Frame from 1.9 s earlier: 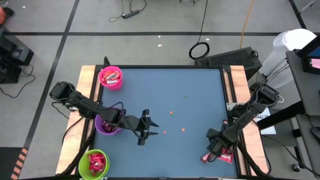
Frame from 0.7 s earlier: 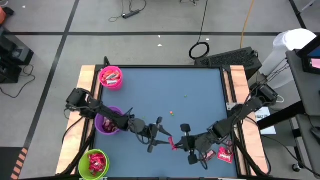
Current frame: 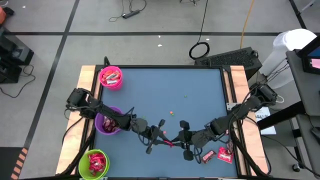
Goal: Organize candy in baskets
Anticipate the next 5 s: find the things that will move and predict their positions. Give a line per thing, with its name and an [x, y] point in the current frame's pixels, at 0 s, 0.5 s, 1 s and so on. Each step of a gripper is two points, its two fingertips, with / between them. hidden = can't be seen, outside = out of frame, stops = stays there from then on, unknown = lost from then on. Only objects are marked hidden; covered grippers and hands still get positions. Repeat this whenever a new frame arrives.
red candy packet: [169, 143] [154, 144] [134, 150] [109, 160] [99, 165] [98, 166] stops
robot's left gripper: [171, 145]/[170, 146] [161, 144]/[161, 145] [132, 152]/[131, 153] [104, 157]/[104, 158] [97, 162]/[97, 164] [95, 158]/[96, 165] [106, 149]/[106, 157] [129, 137]/[129, 146] [147, 143]/[144, 151] [154, 142]/[152, 150] [154, 142]/[153, 150]
robot's right gripper: [171, 144]/[171, 142] [181, 156]/[179, 147] [182, 153]/[182, 145] [180, 149]/[180, 142] [178, 146]/[178, 138] [177, 145]/[177, 138] [178, 145]/[178, 137] [188, 152]/[188, 144] [205, 158]/[207, 151] [220, 157]/[225, 151] [223, 158]/[227, 148]

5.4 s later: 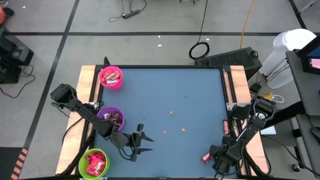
red candy packet: hidden hidden hidden [186, 145] [163, 134] [160, 132] [157, 131] [145, 139] [119, 153] [105, 159] [103, 161]
robot's left gripper: [154, 142]/[153, 150] [154, 142]/[153, 150] [155, 140]/[154, 148] [157, 137]/[156, 145] [158, 134]/[157, 142] [158, 127]/[159, 134] [159, 130]/[159, 133] [151, 136]/[151, 138] [116, 153]/[116, 155] [97, 161]/[97, 162] [92, 157]/[93, 160]
robot's right gripper: [225, 157]/[226, 149] [224, 156]/[224, 155] [213, 160]/[213, 159] [184, 145]/[184, 144] [161, 136]/[162, 134] [156, 133]/[156, 132] [154, 132]/[154, 130] [163, 149]/[162, 141] [166, 151]/[166, 143] [166, 149]/[166, 141] [167, 147]/[167, 139]

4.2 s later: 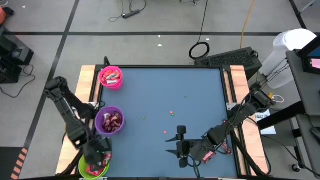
red candy packet: [106, 158] [104, 160] [102, 162] [99, 163] stops
brown wrapped candy bar: [209, 156] [209, 156] [209, 156] [209, 156] [209, 156] [208, 157] [206, 157] [193, 156] [170, 149] [164, 144] [157, 140]
robot's left gripper: [104, 158]/[104, 160] [95, 160]/[95, 162] [91, 156]/[93, 161] [109, 145]/[110, 152] [132, 143]/[131, 150] [139, 139]/[139, 146] [139, 138]/[139, 145] [143, 137]/[143, 145] [153, 136]/[153, 147] [161, 132]/[160, 143] [162, 133]/[162, 138]
robot's right gripper: [166, 150]/[166, 142] [167, 148]/[167, 140] [168, 147]/[168, 139] [174, 151]/[173, 144] [197, 162]/[199, 156] [213, 161]/[213, 154] [212, 159]/[211, 153] [196, 157]/[196, 156] [170, 147]/[170, 145] [161, 137]/[161, 136] [159, 135]/[159, 133]

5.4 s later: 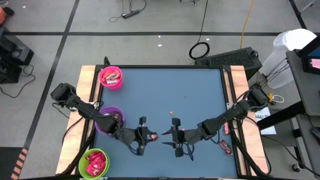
brown wrapped candy bar: [153, 136] [126, 150] hidden hidden [114, 122] hidden [114, 120] stops
brown wrapped candy bar: [226, 147] [226, 147] [226, 147] [226, 147] [226, 147] [226, 147] [226, 147] [218, 146] [210, 144] [202, 143] [175, 140]
robot's left gripper: [159, 135]/[158, 139] [134, 147]/[133, 151] [112, 150]/[113, 154] [109, 112]/[111, 115] [107, 111]/[110, 114] [118, 108]/[122, 115] [148, 125]/[148, 134] [156, 133]/[156, 142] [157, 132]/[156, 142] [157, 132]/[157, 142] [159, 130]/[159, 139]
robot's right gripper: [162, 142]/[162, 134] [166, 144]/[166, 136] [166, 144]/[166, 136] [166, 143]/[166, 136] [166, 144]/[166, 136] [171, 145]/[170, 137] [203, 147]/[205, 140] [226, 148]/[230, 143] [224, 147]/[226, 144] [202, 144]/[203, 143] [172, 141]/[172, 139]

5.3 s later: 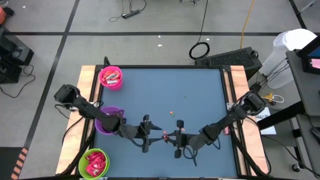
brown wrapped candy bar: [166, 138] [162, 137] [161, 135] [149, 131] [125, 123] [115, 122] [114, 125] hidden hidden hidden hidden
robot's left gripper: [162, 130]/[162, 139] [164, 133]/[163, 141] [163, 135]/[163, 138] [154, 131]/[154, 134] [127, 118]/[128, 121] [111, 112]/[113, 115] [124, 107]/[127, 116] [144, 118]/[144, 127] [148, 119]/[148, 129] stops
robot's right gripper: [163, 138]/[164, 136] [158, 138]/[158, 136] [158, 139]/[158, 136] [163, 143]/[163, 134] [163, 142]/[164, 134] [164, 141]/[164, 133] [166, 140]/[167, 131] [200, 129]/[204, 123] [224, 128]/[229, 123] [222, 129]/[228, 126] [221, 129]/[227, 127]

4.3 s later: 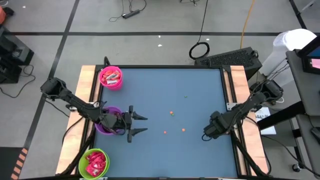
brown wrapped candy bar: hidden hidden hidden [226, 127] hidden hidden hidden hidden [184, 134] [169, 134] [164, 134]
robot's left gripper: [148, 120]/[148, 129] [148, 120]/[147, 130] [147, 122]/[147, 131] [147, 123]/[146, 133] [147, 123]/[146, 133] [147, 123]/[147, 133] [147, 122]/[147, 132] [147, 122]/[147, 132] [148, 122]/[147, 131] [159, 128]/[159, 138] [163, 131]/[162, 141]
robot's right gripper: [223, 128]/[229, 124] [220, 129]/[227, 126] [225, 128]/[229, 127] [226, 128]/[227, 127] [221, 131]/[221, 131] [197, 142]/[197, 142] [200, 149]/[205, 144] [205, 145]/[209, 140] [185, 138]/[185, 135] [166, 136]/[166, 132] [162, 137]/[162, 132]

